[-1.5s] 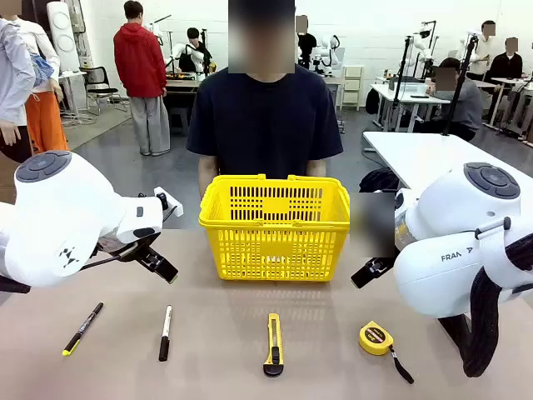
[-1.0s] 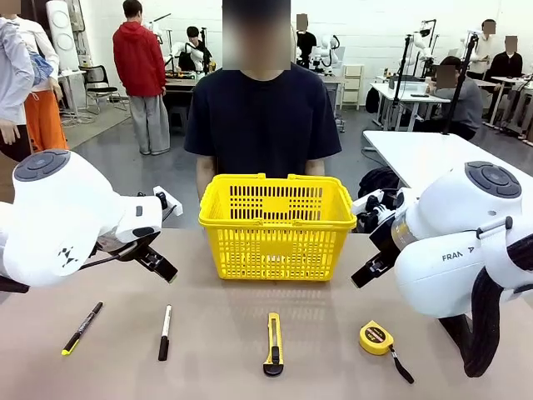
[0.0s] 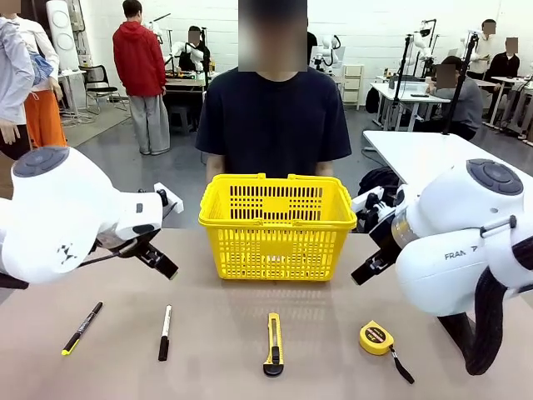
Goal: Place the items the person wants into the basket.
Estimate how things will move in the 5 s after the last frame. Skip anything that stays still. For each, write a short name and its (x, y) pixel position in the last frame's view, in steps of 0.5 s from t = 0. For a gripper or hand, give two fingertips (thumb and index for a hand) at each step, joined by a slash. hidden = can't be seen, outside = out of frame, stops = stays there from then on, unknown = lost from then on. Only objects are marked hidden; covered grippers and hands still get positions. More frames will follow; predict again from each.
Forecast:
robot's left gripper: (172, 278)/(146, 259) (117, 215)/(86, 188) (78, 182)/(43, 151) (59, 153)/(57, 145) outside outside outside outside stops
robot's right gripper: (383, 263)/(355, 282) (450, 215)/(411, 239) (479, 213)/(435, 241) (479, 213)/(435, 241) (510, 215)/(462, 244) (482, 214)/(437, 242) (478, 213)/(435, 240) outside/(528, 189) outside outside outside

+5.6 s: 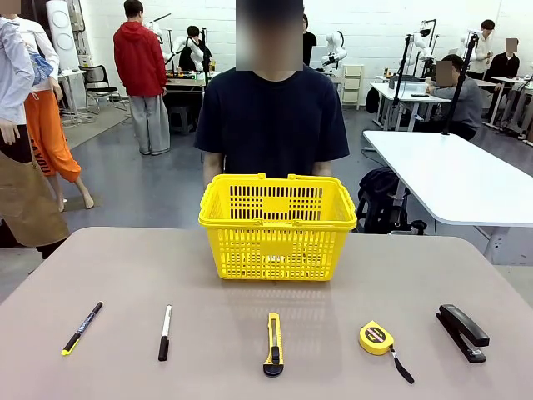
robot's left gripper: outside outside outside outside outside outside (211, 263)/(168, 239) (258, 283)/(212, 271) (258, 281)/(211, 270) (279, 320)/(233, 305) (293, 342)/(246, 335)

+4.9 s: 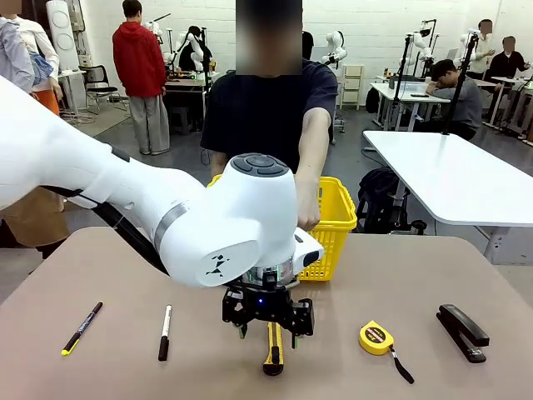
yellow utility knife: (274, 344) (274, 344) (274, 344) (274, 344) (275, 343) (278, 336) (279, 323) (240, 231) (254, 177) (262, 179) (259, 194)
robot's left gripper: (295, 343)/(248, 334) (293, 341)/(248, 337) (299, 344)/(255, 339) (294, 342)/(256, 339) (276, 346)/(270, 345) (282, 345)/(270, 344) (292, 326)/(279, 324) (251, 235)/(239, 230) (264, 180)/(255, 176) (271, 180)/(262, 176) (264, 198)/(256, 194)

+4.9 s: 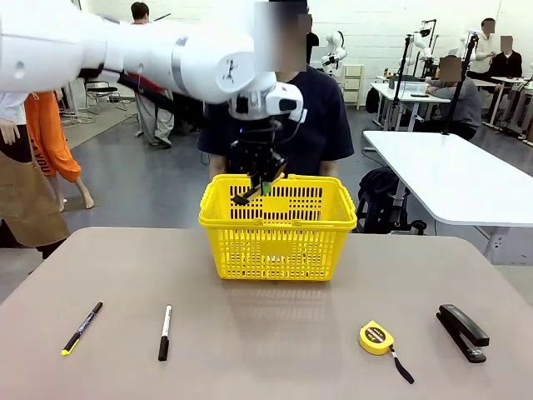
yellow utility knife: (258, 189) (262, 216) (259, 231) (261, 267) stops
robot's left gripper: (267, 191)/(258, 187) (269, 218)/(262, 213) (267, 236)/(255, 227) (269, 233)/(253, 222) (271, 232)/(249, 216) (274, 190)/(245, 177) (260, 186)/(224, 174) (252, 198)/(217, 184) (251, 192)/(218, 181) (62, 124)/(77, 123) outside

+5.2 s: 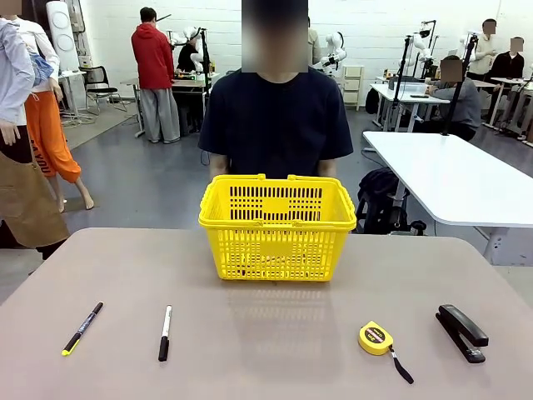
hand on the left: outside outside outside outside (176, 242)/(165, 268) (172, 247)/(163, 277) (170, 249)/(161, 280) (172, 248)/(164, 279) (177, 244)/(169, 273) (182, 236)/(173, 266) (182, 233)/(174, 260)
robot's left gripper: outside outside outside outside outside outside (85, 197)/(62, 186) (167, 258)/(126, 253) (172, 272)/(130, 265) (172, 273)/(131, 266) (177, 294)/(133, 294)

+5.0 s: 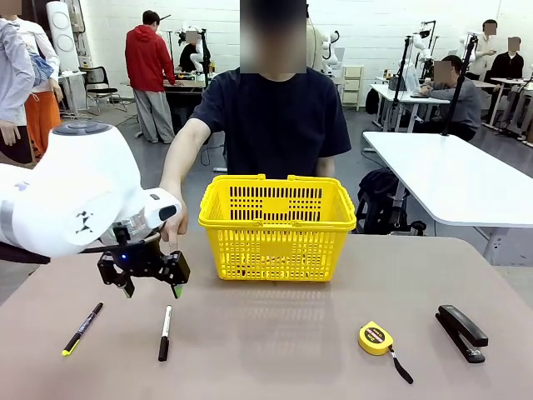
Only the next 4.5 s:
white marker with black cap: (166, 333) (166, 333) (166, 333) (166, 333) (167, 333) (167, 330) (154, 299) (145, 209) (226, 175) (255, 177)
hand on the left: (182, 233)/(174, 260) (197, 217)/(191, 223) outside outside outside outside outside outside outside outside
robot's left gripper: (177, 294)/(133, 294) (179, 318)/(134, 319) (188, 320)/(145, 322) (183, 324)/(152, 326) (181, 327)/(161, 329) (173, 327)/(168, 328) (163, 296)/(158, 296) (149, 200)/(145, 198) (239, 169)/(236, 168) (268, 183)/(265, 180)

